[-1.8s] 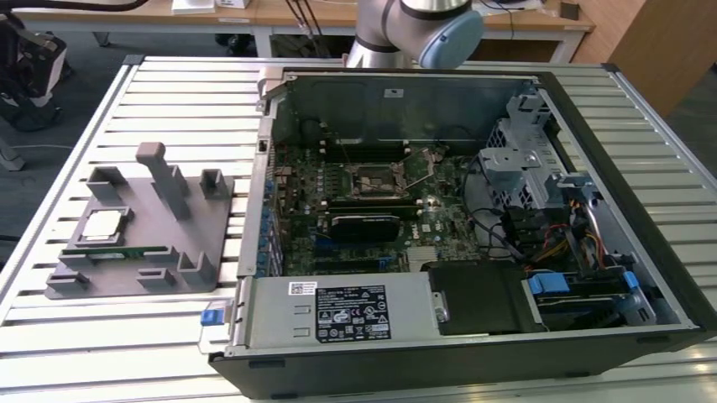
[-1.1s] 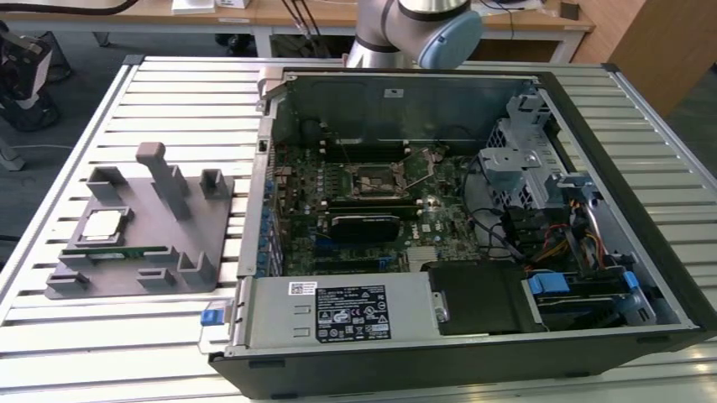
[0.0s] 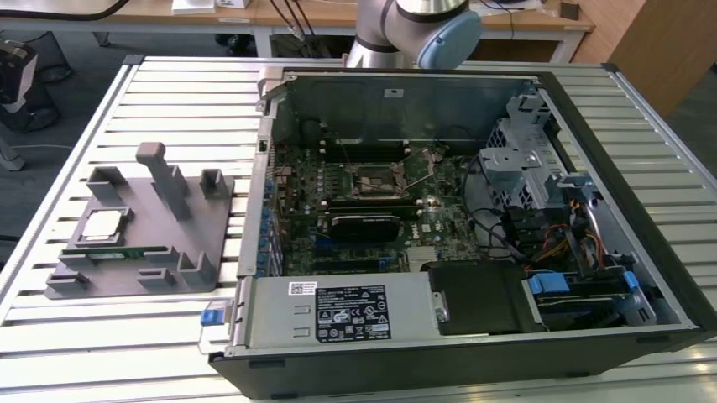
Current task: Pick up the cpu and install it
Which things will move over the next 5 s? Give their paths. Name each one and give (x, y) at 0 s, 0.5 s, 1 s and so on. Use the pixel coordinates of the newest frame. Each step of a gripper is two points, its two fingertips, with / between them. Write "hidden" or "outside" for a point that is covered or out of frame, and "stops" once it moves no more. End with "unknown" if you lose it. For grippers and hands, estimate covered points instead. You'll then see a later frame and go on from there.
gripper: (35, 139)/(35, 139) (36, 141)/(35, 141) (39, 146)/(39, 146) (44, 152)/(43, 152) (48, 157)/(47, 157) (49, 159)/(48, 159) (56, 161)/(44, 161) (67, 163)/(35, 162) (74, 163)/(27, 162) (80, 163)/(20, 162) (86, 164)/(15, 162)

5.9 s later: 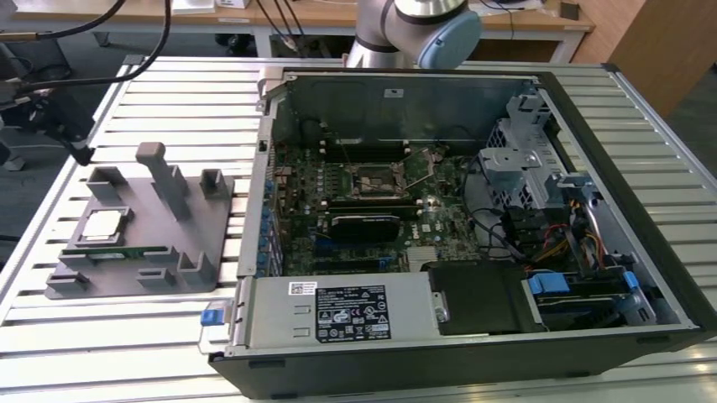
gripper: (91, 171)/(20, 171) (94, 175)/(23, 176) (97, 179)/(26, 180) (101, 183)/(31, 183) (106, 188)/(38, 189) (109, 192)/(41, 192) (112, 195)/(44, 196) (115, 199)/(49, 200) (118, 203)/(52, 203) (120, 206)/(56, 207) (123, 209)/(59, 210)

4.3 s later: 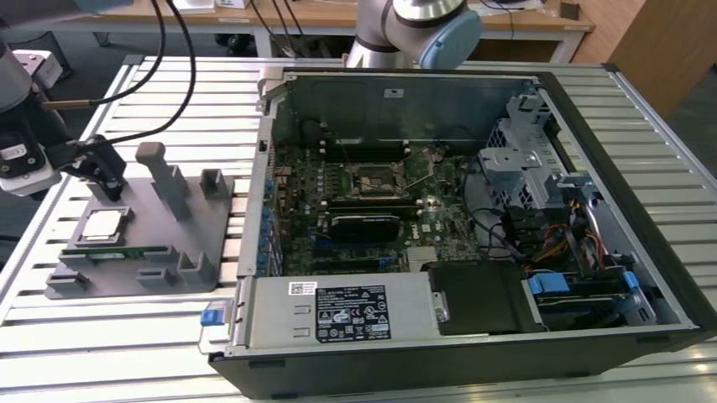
gripper: (119, 205)/(54, 205) (121, 208)/(58, 209) (124, 212)/(61, 212) (127, 216)/(65, 216) (129, 221)/(67, 222) (131, 225)/(71, 226) (131, 230)/(80, 231) stops

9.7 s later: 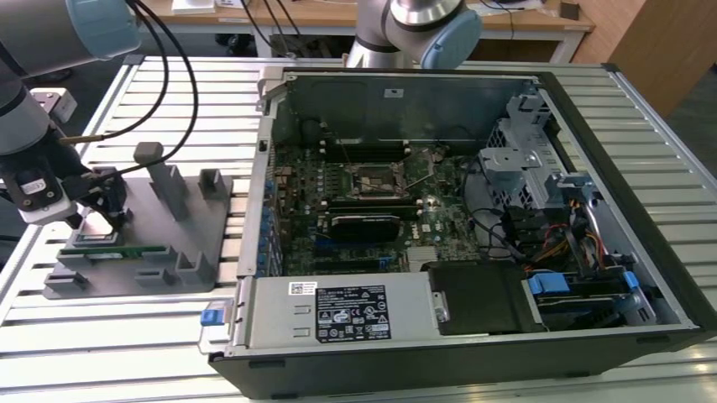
silver square CPU: (99, 225) (98, 224) (98, 224) (92, 218) (85, 210) (78, 202) (71, 195) (61, 186) (52, 177) (43, 169) (34, 160)
gripper: (122, 230)/(86, 231) (122, 230)/(87, 232) (120, 231)/(89, 232) (116, 226)/(85, 227) (111, 220)/(79, 221) (105, 213)/(73, 214) (98, 204)/(64, 206) (91, 197)/(57, 198) (86, 190)/(51, 191) (79, 182)/(43, 183) (72, 173)/(34, 174)

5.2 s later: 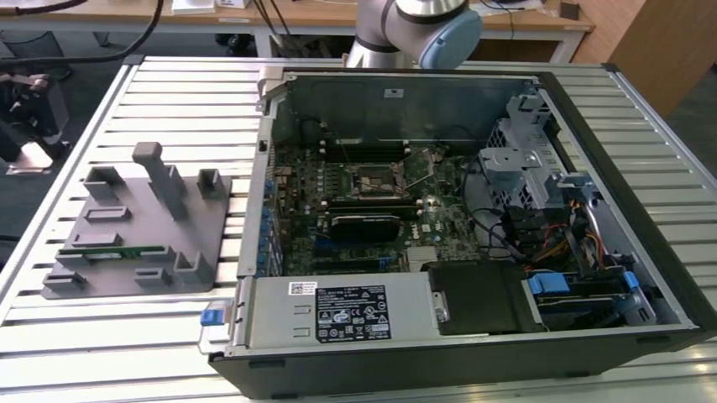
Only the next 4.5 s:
silver square CPU: (30, 157) (21, 144) (11, 132) (1, 119) hidden hidden hidden hidden hidden (7, 107)
gripper: (68, 169)/(30, 169) (58, 157)/(19, 157) (48, 145)/(7, 145) (39, 134)/outside (30, 123)/outside (30, 123)/outside (31, 123)/outside (37, 123)/outside (42, 123)/outside (46, 122)/(2, 123)

